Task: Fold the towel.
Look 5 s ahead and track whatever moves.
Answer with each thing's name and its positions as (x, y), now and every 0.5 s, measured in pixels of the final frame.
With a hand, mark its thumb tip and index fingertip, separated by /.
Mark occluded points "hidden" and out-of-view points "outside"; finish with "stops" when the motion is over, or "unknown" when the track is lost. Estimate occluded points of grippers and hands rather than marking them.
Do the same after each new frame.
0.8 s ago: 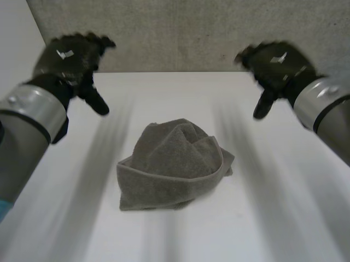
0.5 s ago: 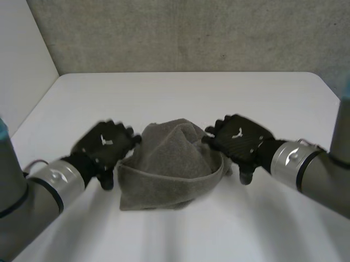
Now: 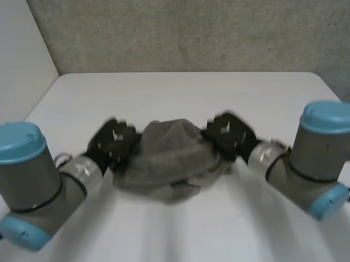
gray towel: (172, 162) (181, 122) (183, 135) (184, 141) (185, 143) (185, 143) (185, 142) (184, 142) (183, 144) (181, 146) (180, 148)
left robot hand: (121, 168)/(138, 140) (107, 124)/(115, 96) (102, 149)/(110, 127) (98, 156)/(106, 132) (93, 148)/(101, 123) (90, 145)/(98, 118) (89, 145)/(97, 118) (91, 149)/(99, 122) (98, 162)/(109, 135) (106, 176)/(119, 149) (102, 189)/(118, 164)
right robot hand: (224, 157)/(205, 136) (236, 116)/(219, 92) (242, 156)/(226, 135) (244, 176)/(235, 151) (224, 193)/(216, 156) (220, 190)/(216, 166) (237, 187)/(231, 171) (257, 183)/(248, 170) (277, 168)/(269, 155) (297, 152)/(289, 140) (298, 156)/(290, 143)

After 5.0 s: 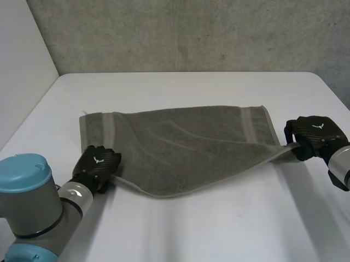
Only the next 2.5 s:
gray towel: (180, 148) (183, 137) (196, 152) (191, 151) (189, 157) (189, 157)
left robot hand: (102, 189)/(118, 164) (84, 172)/(94, 145) (63, 173)/(84, 138) (84, 141)/(97, 115) (94, 145)/(111, 103) (92, 158)/(106, 109)
right robot hand: (298, 156)/(290, 143) (302, 148)/(294, 135) (330, 148)/(315, 135) (302, 137)/(286, 120) (296, 141)/(279, 100) (296, 189)/(281, 161)

